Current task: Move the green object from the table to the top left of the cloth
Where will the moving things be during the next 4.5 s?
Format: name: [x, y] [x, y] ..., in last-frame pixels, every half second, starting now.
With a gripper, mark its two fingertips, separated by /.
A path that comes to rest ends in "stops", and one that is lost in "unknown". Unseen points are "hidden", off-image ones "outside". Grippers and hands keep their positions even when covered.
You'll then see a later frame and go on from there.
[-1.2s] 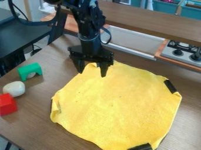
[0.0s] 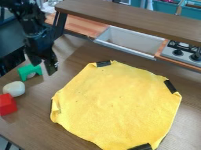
green arch block: [30, 71] [30, 71] [30, 71] [30, 71] [30, 71] [30, 71] [31, 69] [41, 67] [71, 61] [94, 64]
black robot gripper: [35, 66]/[51, 75] [26, 64]/[41, 73] [23, 60]/[36, 69] [24, 61]/[35, 71] [26, 65]/[37, 75] [28, 69]/[33, 75] [30, 69]/[34, 76] [40, 67]/[44, 74] [70, 61]/[73, 67] [94, 65]/[97, 72]

